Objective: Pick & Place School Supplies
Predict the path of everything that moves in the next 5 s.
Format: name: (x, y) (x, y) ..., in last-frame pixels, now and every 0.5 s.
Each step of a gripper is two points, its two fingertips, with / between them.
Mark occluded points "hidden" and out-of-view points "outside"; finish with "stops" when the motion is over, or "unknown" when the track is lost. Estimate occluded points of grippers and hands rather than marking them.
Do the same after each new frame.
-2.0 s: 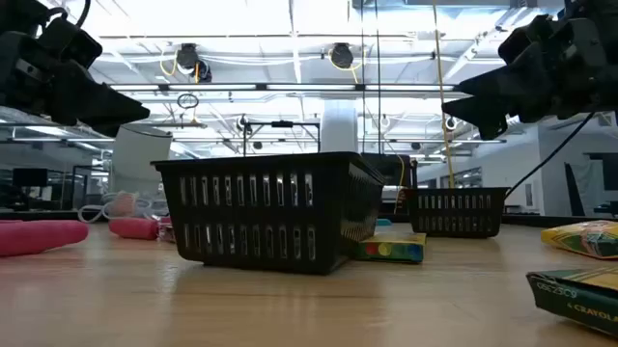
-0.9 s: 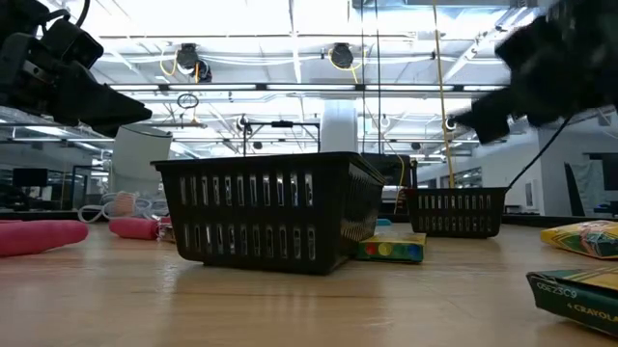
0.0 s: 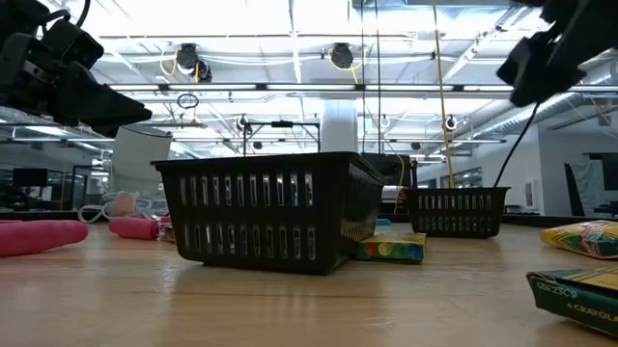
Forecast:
yellow and green crayon box: (589, 239) (589, 239) (589, 239) (586, 240) (573, 240) (533, 238) (528, 237) (524, 236) (521, 235) (513, 221) (483, 188)
robot's right gripper: (554, 64)/(517, 100) outside outside outside/(595, 217) outside/(566, 238) (574, 242)/(520, 222) (552, 235)/(499, 210) (559, 276)/(507, 246) (537, 264)/(529, 259) (514, 236)/(509, 233) (466, 180)/(463, 178)

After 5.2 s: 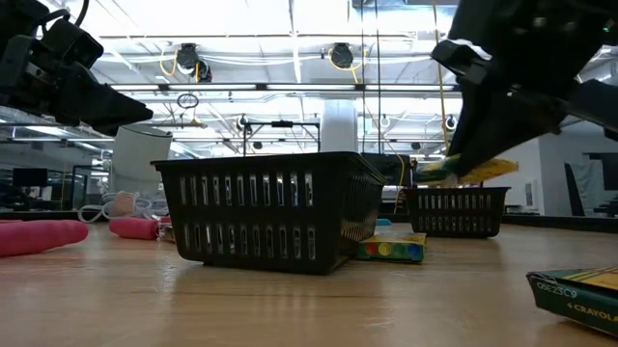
yellow and green crayon box: (466, 172) (455, 147) (462, 180) (454, 221) stops
yellow and green crayon box: (594, 299) (594, 299) (594, 299) (594, 299) (594, 299) (594, 299) (594, 299) (594, 299) (595, 300) (587, 277) (560, 257)
robot's right gripper: (451, 171)/(448, 168) (437, 145)/(435, 144) (449, 182)/(448, 180) (451, 194)/(440, 182) (442, 180)/(429, 166) (479, 80)/(450, 90) outside/(571, 125) outside outside outside outside

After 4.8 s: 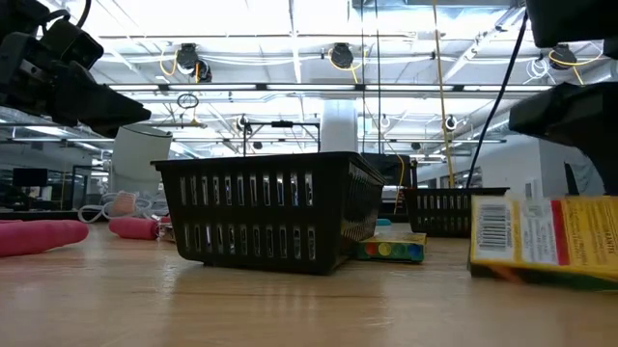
yellow and green crayon box: (570, 241) (550, 273) (547, 274) (531, 279) (529, 280) (519, 280) (519, 280) (519, 280) (421, 258) (425, 254) (480, 260)
yellow and green crayon box: (391, 247) (391, 247) (391, 247) (391, 247) (391, 247) (389, 246) (389, 246) (389, 246) (355, 238) stops
black plastic basket: (270, 211) (270, 211) (270, 211) (270, 211) (270, 211) (268, 211) (268, 211) (268, 211) (244, 211) (237, 210) (238, 210)
robot's left gripper: (148, 117)/(140, 111) (147, 116)/(140, 111) (147, 116)/(140, 111) (147, 116)/(140, 111) (147, 116)/(140, 111) (148, 117)/(140, 112) (145, 115)/(137, 110) (139, 112)/(128, 108) (137, 114)/(125, 109) (138, 114)/(126, 110) (142, 87)/(130, 79)
robot's right gripper: outside outside outside outside/(553, 273) (577, 267)/(557, 269) (600, 281)/(599, 281) outside (411, 137)/(426, 234) (358, 197)/(369, 238) (401, 246)/(383, 242) (454, 240)/(417, 212)

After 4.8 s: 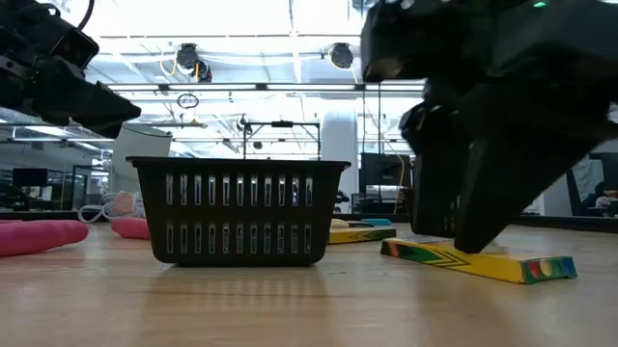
small pink pouch: (138, 228) (138, 228) (138, 228) (138, 228) (138, 228) (129, 227) (140, 200) hidden hidden hidden hidden
robot's left gripper: (138, 110)/(127, 104) (170, 102)/(161, 95) (143, 165)/(133, 165) (130, 211)/(113, 214) (142, 219)/(116, 225) (130, 238)/(117, 242) (144, 206)/(139, 208) (205, 167)/(203, 168) (216, 172)/(213, 174) (218, 191)/(214, 193) (230, 186)/(226, 188)
robot's right gripper: (467, 259)/(427, 237) (439, 218)/(408, 186) (495, 152)/(462, 130) (509, 151)/(474, 126) (511, 152)/(475, 127) (518, 154)/(480, 130) stops

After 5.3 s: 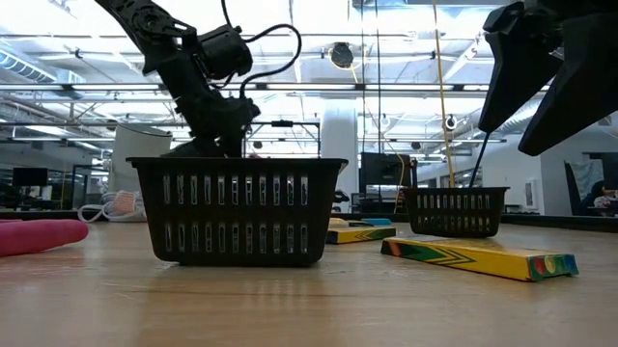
robot's left gripper: (246, 175)/(239, 181) (244, 172)/(235, 181) (226, 166)/(218, 174) (230, 155)/(223, 159) (224, 180)/(217, 185) (225, 179)/(218, 184) (220, 182)/(214, 187) (219, 182)/(217, 183) (219, 175)/(219, 175) (238, 153)/(238, 153) (229, 172)/(221, 177)
robot's right gripper: (516, 154)/(480, 131) (521, 147)/(484, 128) (518, 138)/(483, 122) (519, 138)/(484, 122) (520, 138)/(485, 123) (527, 141)/(490, 126) (528, 141)/(491, 126) (528, 141)/(491, 126) (528, 141)/(491, 126) (535, 143)/(496, 129) (553, 147)/(508, 135)

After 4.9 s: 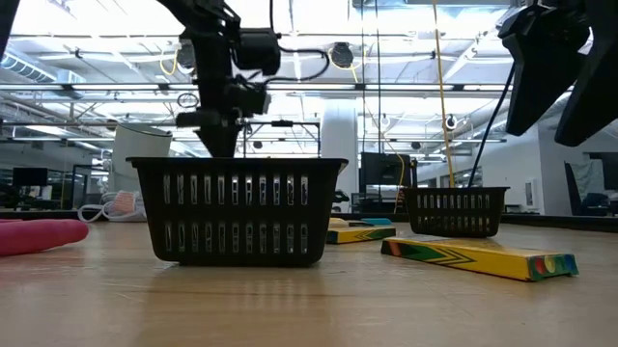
robot's left gripper: (230, 168)/(224, 171) (228, 177)/(219, 183) (226, 186)/(217, 191) (218, 190)/(211, 194) (217, 186)/(216, 187) (219, 181)/(217, 182) (191, 179)/(189, 179) (180, 154)/(178, 153) (181, 149)/(178, 149) (174, 170)/(171, 170) (170, 162)/(167, 162)
robot's right gripper: (553, 147)/(508, 135) (563, 149)/(514, 137) (564, 150)/(515, 137) (564, 151)/(516, 138) (564, 151)/(516, 138) (562, 136)/(516, 128) (564, 136)/(517, 128) (579, 139)/(527, 131) (614, 137)/(553, 132) (611, 117)/(552, 119) (613, 91)/(553, 101)

